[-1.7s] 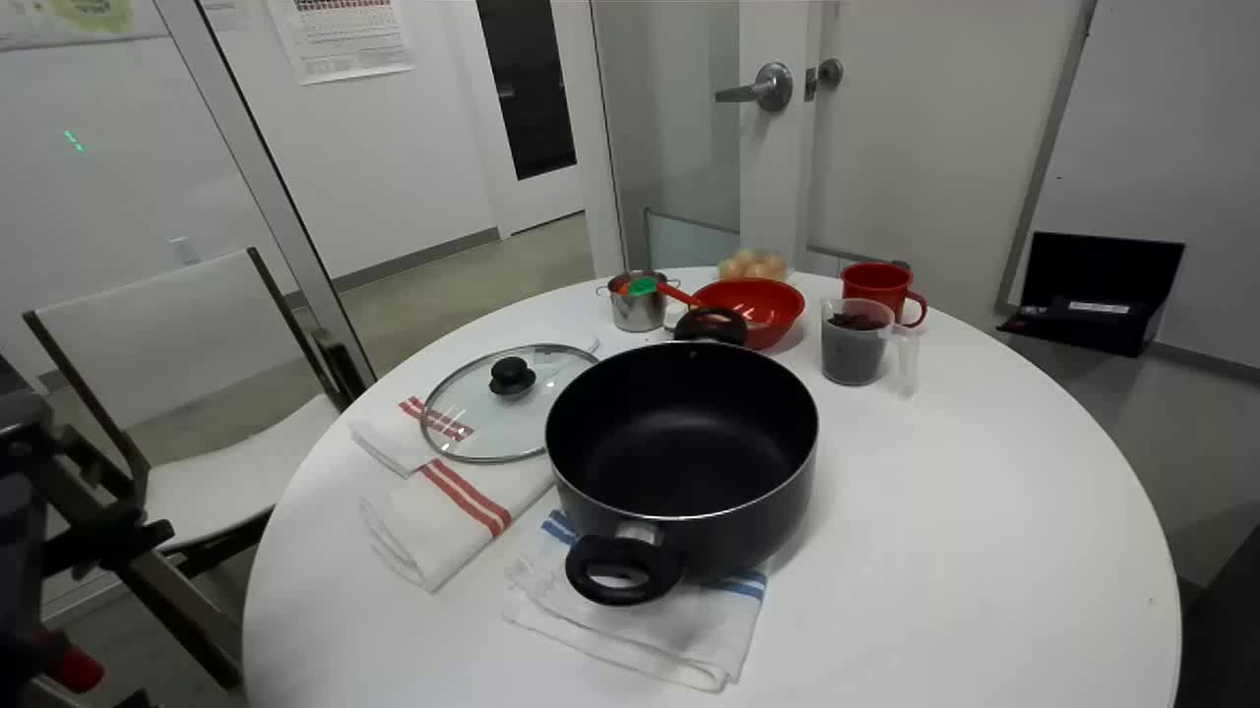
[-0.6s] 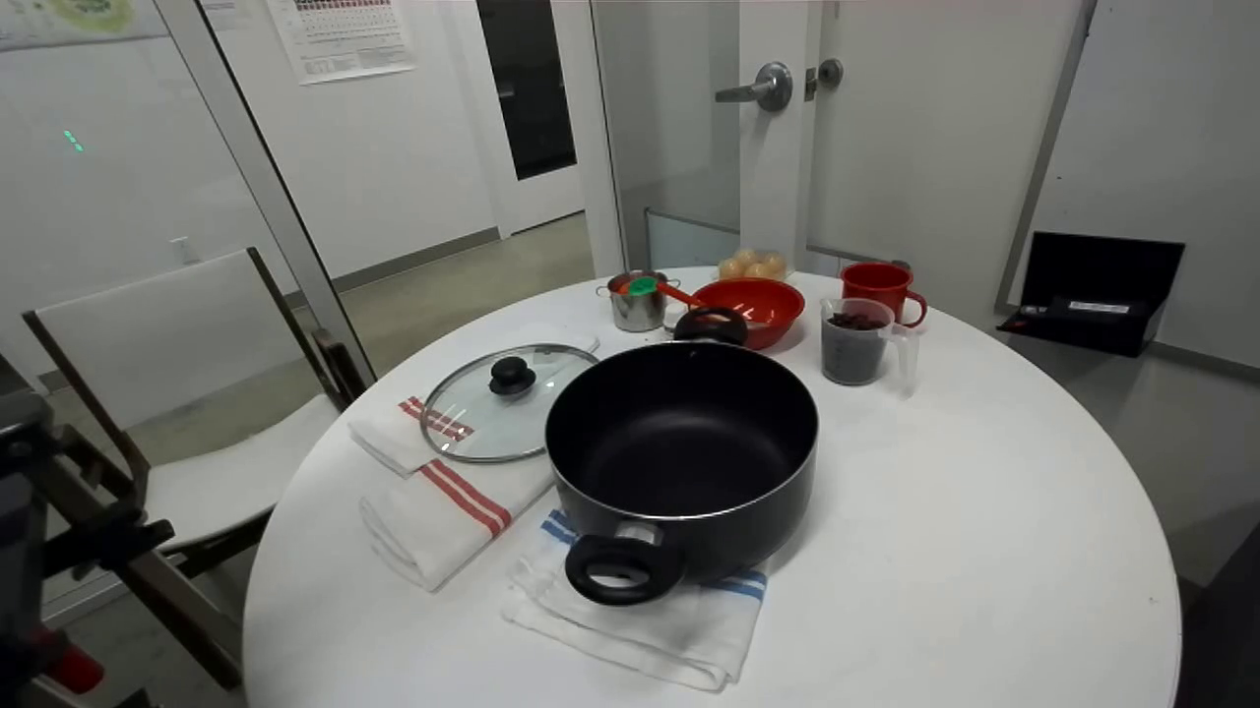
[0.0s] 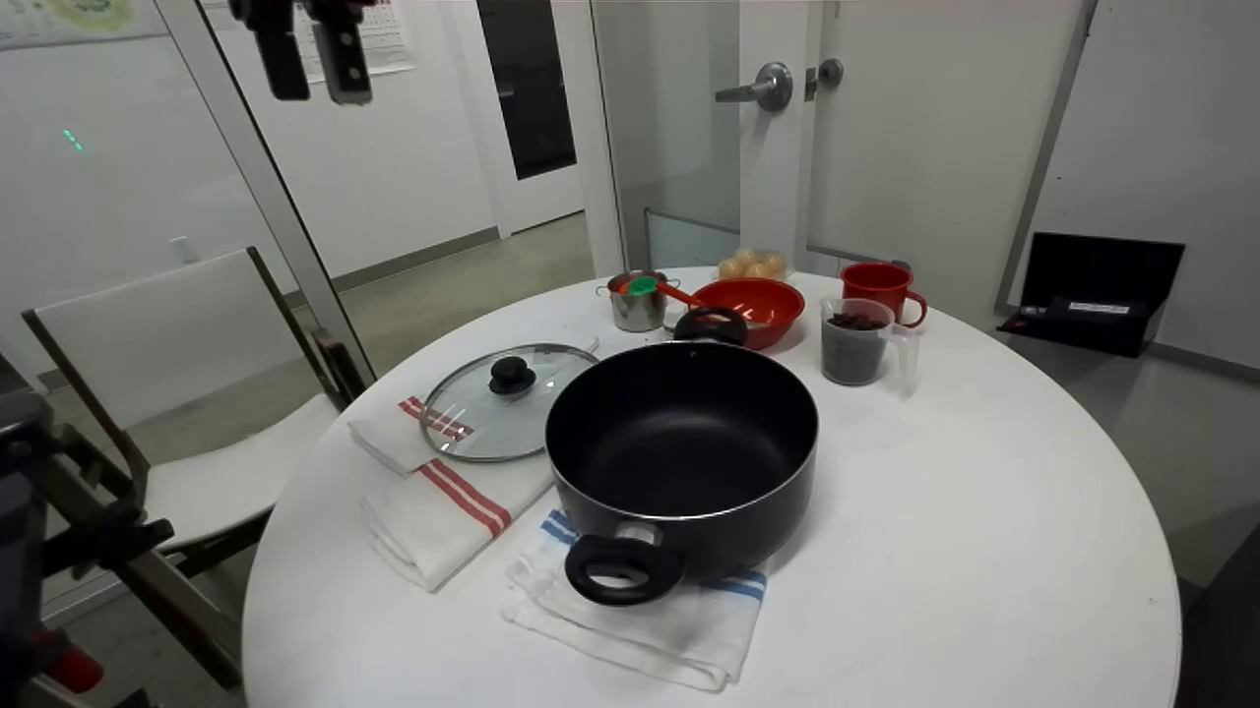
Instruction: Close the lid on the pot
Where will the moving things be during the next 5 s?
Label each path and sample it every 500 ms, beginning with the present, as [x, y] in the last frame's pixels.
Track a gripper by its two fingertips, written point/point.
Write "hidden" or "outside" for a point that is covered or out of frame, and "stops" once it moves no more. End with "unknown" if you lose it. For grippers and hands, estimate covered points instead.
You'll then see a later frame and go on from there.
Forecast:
gripper: [355, 100]/[300, 99] [489, 185]/[418, 187] [530, 247]/[462, 245] [544, 300]/[479, 299] [563, 325]/[497, 325] [568, 325]/[502, 325] [552, 336]/[488, 334] [531, 365]/[468, 360] [522, 381]/[459, 375] [525, 385]/[462, 379] [528, 382]/[469, 378]

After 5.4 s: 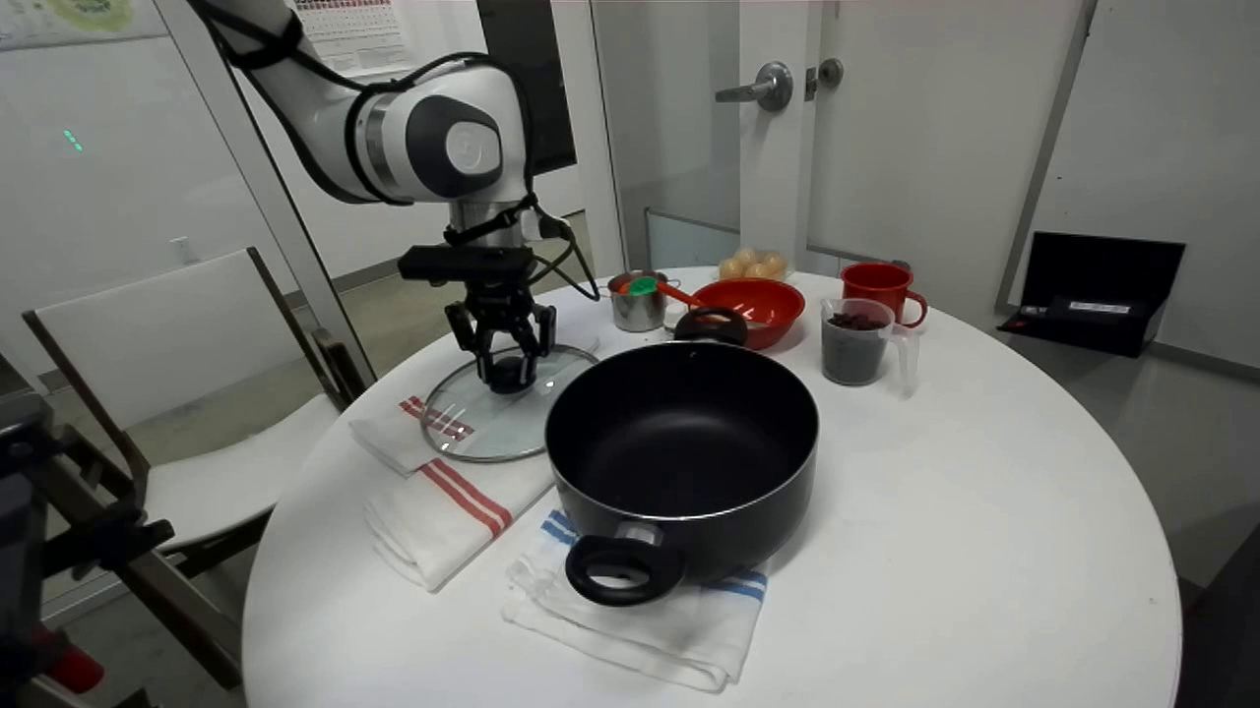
glass lid with black knob: [512, 401] [512, 399] [507, 373] [502, 345] [523, 333] [566, 337] [609, 348] [649, 370] [668, 397] [673, 412] [675, 420]
gripper: [526, 384]/[492, 382] [525, 383]/[491, 381] [510, 361]/[477, 360] [503, 325]/[469, 324] [523, 304]/[487, 303] [568, 313]/[531, 306] [611, 324]/[572, 312] [654, 344]/[613, 328] [675, 376]/[634, 358] [679, 392]/[638, 373] [682, 401]/[641, 380]

